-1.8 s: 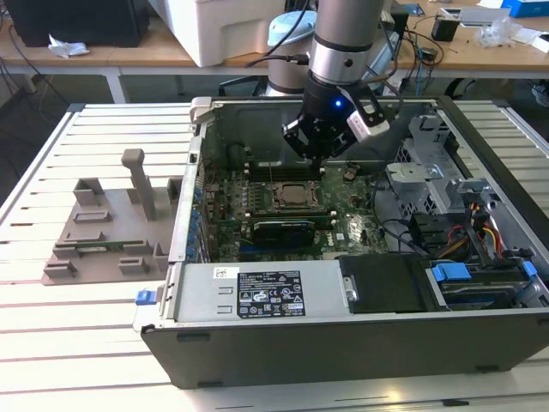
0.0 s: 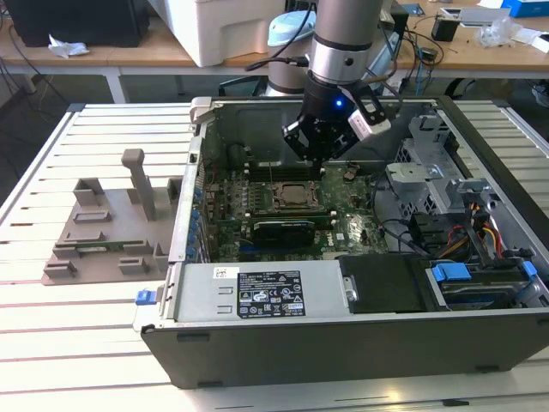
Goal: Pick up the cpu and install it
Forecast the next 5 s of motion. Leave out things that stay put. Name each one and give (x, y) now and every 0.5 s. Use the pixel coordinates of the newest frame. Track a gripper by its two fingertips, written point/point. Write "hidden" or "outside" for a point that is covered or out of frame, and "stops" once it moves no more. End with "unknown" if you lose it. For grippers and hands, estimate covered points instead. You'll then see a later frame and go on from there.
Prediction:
gripper: (313, 176)/(313, 176) (313, 176)/(313, 176) (311, 176)/(311, 176) (307, 176)/(306, 176) (304, 176)/(304, 176) (305, 173)/(304, 173) (292, 173)/(292, 173) (282, 173)/(281, 173) (267, 174)/(266, 174) (255, 174)/(254, 174) (253, 165)/(252, 165)

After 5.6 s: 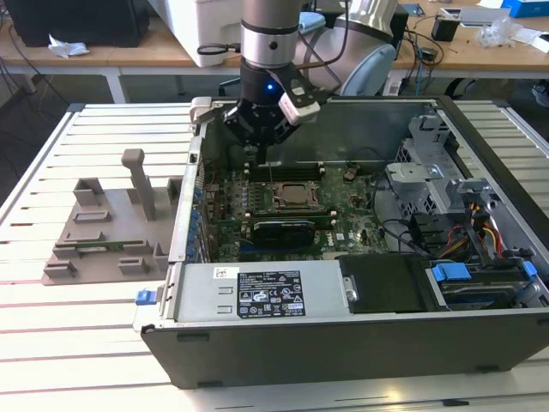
metal CPU socket lever: (271, 174) (272, 174) (274, 173) (284, 174) (290, 174) stops
gripper: (260, 162)/(260, 162) (264, 159)/(264, 159) (268, 158)/(268, 158) (272, 158)/(272, 158) (272, 158)/(272, 158) (274, 158)/(274, 158) (276, 159)/(276, 159) (278, 160)/(277, 160) (279, 162)/(278, 162) stops

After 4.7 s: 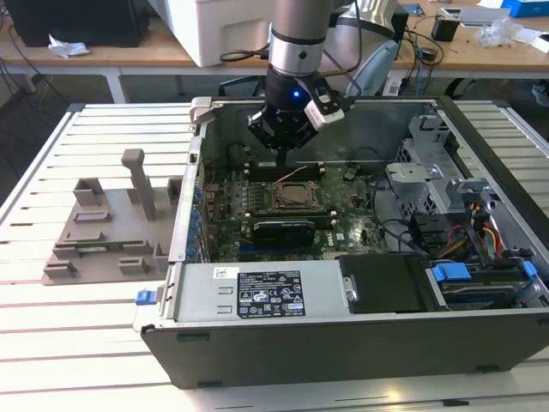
gripper: (279, 164)/(279, 164) (280, 165)/(280, 165) (280, 167)/(280, 167) (280, 168)/(280, 168) (280, 169)/(280, 169) (280, 171)/(280, 171) (280, 169)/(279, 169) (280, 171)/(280, 171) (281, 174)/(280, 174) (283, 175)/(283, 175) (289, 177)/(289, 177)

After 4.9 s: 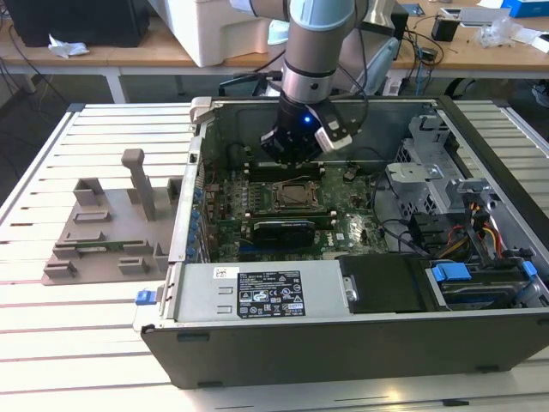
gripper: (288, 176)/(288, 176) (292, 177)/(292, 177) (296, 178)/(296, 178) (298, 179)/(298, 179) (298, 178)/(298, 178) (299, 175)/(299, 175) (300, 178)/(299, 178) (301, 187)/(301, 187) (302, 194)/(302, 194) (303, 195)/(303, 195) (306, 171)/(305, 171)

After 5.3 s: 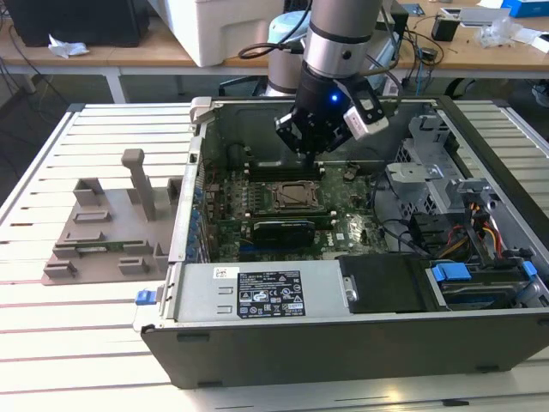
gripper: (306, 168)/(306, 168) (306, 168)/(306, 168) (306, 167)/(306, 167) (306, 167)/(306, 167) (306, 167)/(306, 167) (306, 167)/(306, 167) (307, 172)/(307, 172) (307, 174)/(307, 174) (304, 184)/(304, 184) stops

